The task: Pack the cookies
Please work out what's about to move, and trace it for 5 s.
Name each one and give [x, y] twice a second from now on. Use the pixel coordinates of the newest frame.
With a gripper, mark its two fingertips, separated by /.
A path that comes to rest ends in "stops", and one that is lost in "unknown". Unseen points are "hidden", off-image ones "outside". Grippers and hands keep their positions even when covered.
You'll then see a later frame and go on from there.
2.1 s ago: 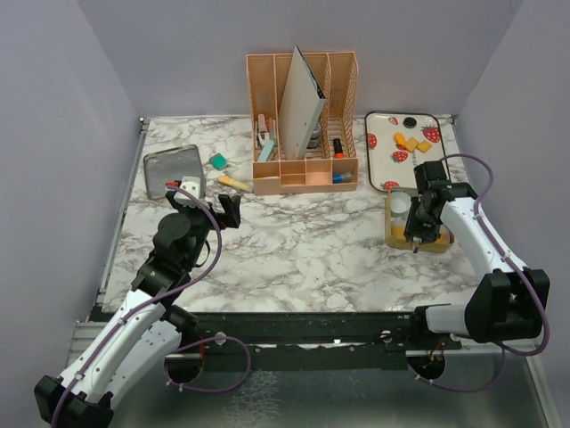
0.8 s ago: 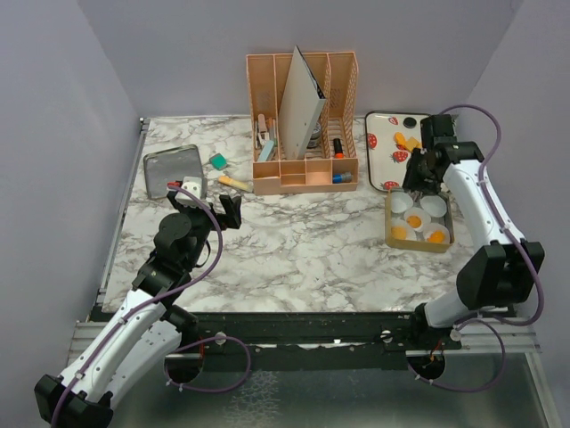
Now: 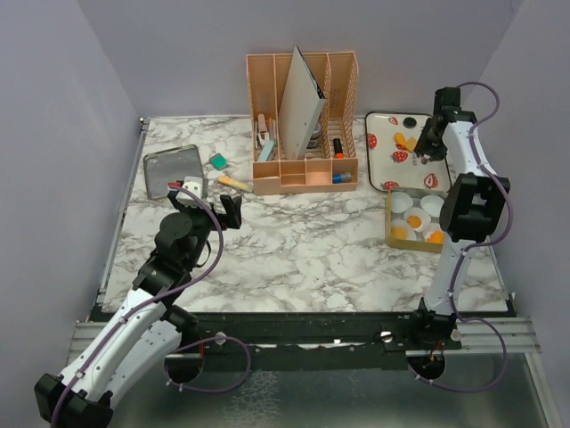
metal tongs with black tips: [425, 144] [422, 147] [422, 151] [421, 152] [422, 154] [427, 154] [429, 170] [429, 192] [430, 205] [430, 213] [428, 215]
robot's right gripper: [419, 156]/[429, 160] [415, 159]/[425, 162] [415, 164]/[425, 167] [414, 165]/[425, 168] [415, 170]/[423, 172] [420, 168]/[428, 170] [423, 180]/[431, 182] [423, 208]/[431, 211] [423, 222]/[431, 226] stops

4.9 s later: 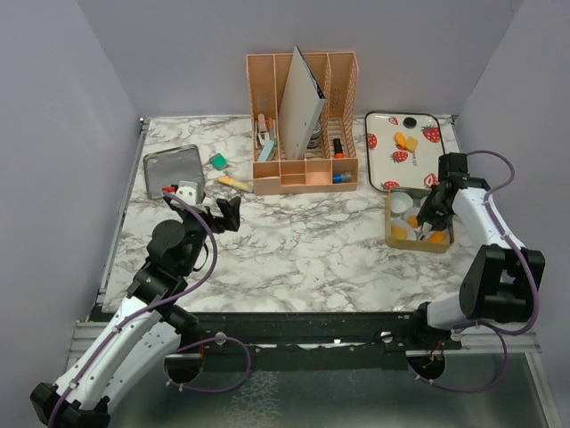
square orange cookie: [411, 144] [411, 144] [411, 144] [411, 144] [411, 144] [411, 144] [411, 144] [411, 144] [410, 151] [409, 161] [406, 175]
metal tongs with black tips: [428, 215] [429, 212] [432, 201] [431, 176] [421, 157] [414, 148] [413, 149] [414, 153] [415, 160] [416, 170] [414, 186]
robot's right gripper: [422, 225]/[430, 228] [420, 224]/[432, 230] [426, 213]/[439, 219] [427, 188]/[440, 193] [413, 167]/[425, 172] [409, 155]/[420, 160] [406, 159]/[415, 163] [406, 162]/[414, 166] [411, 166]/[419, 169] [409, 178]/[416, 181] [409, 198]/[417, 201]

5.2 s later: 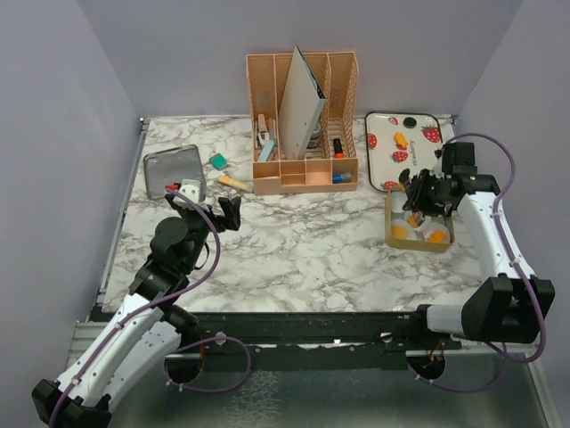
square orange cookie: [403, 185] [398, 196] [397, 202] [397, 205] [397, 205] [397, 205] hidden [397, 205] stops
metal tongs with black tips: [411, 196] [406, 206] [406, 210] [407, 212] [408, 208] [394, 203] [353, 217] [308, 239] stops
robot's left gripper: [205, 192]/[239, 196] [206, 192]/[240, 197] [207, 193]/[240, 197] [207, 193]/[240, 197] [207, 193]/[240, 197] [207, 193]/[241, 197] [198, 196]/[232, 197] [188, 200]/[223, 198] [191, 205]/[224, 204] [196, 194]/[227, 191] [182, 180]/[210, 173]
robot's right gripper: [406, 208]/[413, 211] [399, 219]/[406, 222] [401, 222]/[408, 225] [400, 223]/[409, 226] [400, 221]/[411, 225] [388, 212]/[400, 215] [342, 238]/[352, 235] [309, 252]/[319, 247] [304, 256]/[322, 248] [315, 238]/[344, 228] [340, 237]/[371, 232]

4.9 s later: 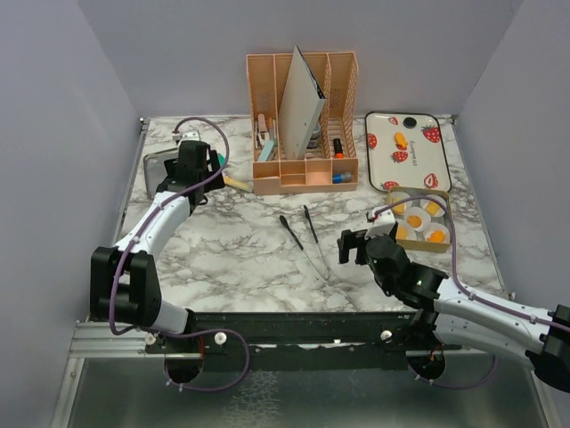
bear-print tin lid: [174, 171] [174, 171] [174, 171] [172, 171] [171, 174] [173, 177] [184, 185] [206, 185] [228, 180] [241, 175] [254, 173]
robot's left gripper: [186, 184]/[214, 178] [185, 175]/[210, 169] [190, 169]/[204, 165] [197, 171]/[202, 170] [200, 175]/[200, 175] [197, 168]/[197, 168] [199, 171]/[199, 171] [213, 172]/[213, 172] [232, 168]/[232, 168] [247, 169]/[247, 169] [254, 175]/[254, 175]
robot's right gripper: [339, 239]/[369, 233] [342, 236]/[373, 232] [342, 236]/[373, 232] [341, 238]/[372, 234] [341, 238]/[372, 233] [337, 235]/[367, 229] [311, 241]/[337, 225] [283, 227]/[305, 201] [256, 216]/[279, 188] [239, 207]/[260, 181] [255, 192]/[260, 187]

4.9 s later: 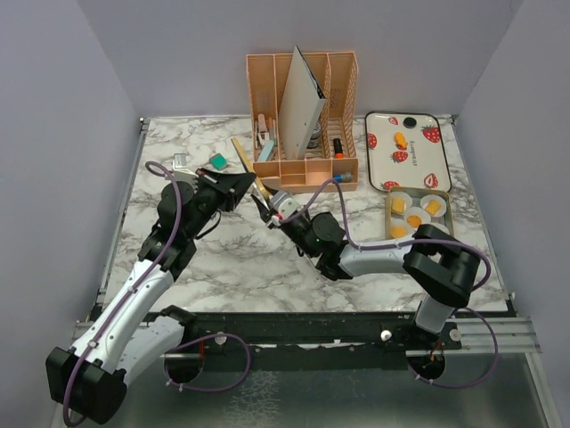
bear-print tin lid: [251, 172] [265, 178] [285, 177] [287, 181] [286, 182] [283, 183] [268, 172] [257, 176] [265, 191] [271, 197] [274, 199]
robot's left gripper: [254, 174]/[254, 174] [245, 187]/[250, 171] [247, 190]/[254, 172] [254, 193]/[263, 177] [265, 182]/[268, 178] [264, 183]/[265, 181] [250, 170]/[252, 168] [239, 175]/[240, 173] [249, 189]/[250, 188] [254, 194]/[256, 193] [258, 196]/[260, 195]
robot's right gripper: [252, 193]/[260, 185] [269, 187]/[271, 185] [282, 187]/[283, 186] [279, 194]/[280, 193] [276, 194]/[277, 193] [281, 199]/[292, 188] [297, 214]/[322, 192] [323, 217]/[358, 202] [357, 199]/[392, 199] [373, 212]/[403, 218] [359, 218]/[385, 222]

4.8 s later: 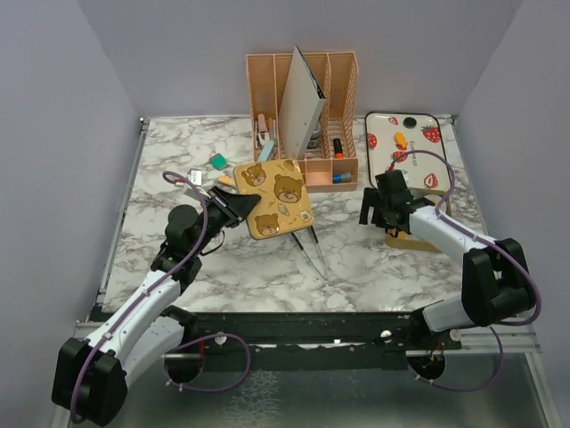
bear-print tin lid: [273, 199] [275, 200] [279, 205] [292, 209] [331, 209] [367, 209] [373, 212] [375, 214] [371, 216] [366, 218] [365, 218]
gold cookie tin with paper cups: [418, 220] [401, 222] [376, 225] [366, 225] stops
robot's left gripper: [257, 196]/[259, 195] [259, 197]/[261, 196] [259, 200]/[261, 199] [273, 205]/[275, 204] [314, 200]/[316, 199] [351, 199]/[353, 198] [362, 200]/[364, 199] [364, 205]/[366, 204] [355, 205]/[363, 201] [340, 206]/[354, 201] [324, 207]/[341, 204]
robot's right gripper: [365, 219]/[392, 223] [343, 223]/[369, 225] [312, 227]/[337, 224] [342, 203]/[370, 204] [389, 205]/[416, 217] [402, 204]/[425, 222] [406, 200]/[428, 219] [389, 213]/[409, 229] [381, 215]/[400, 229] stops

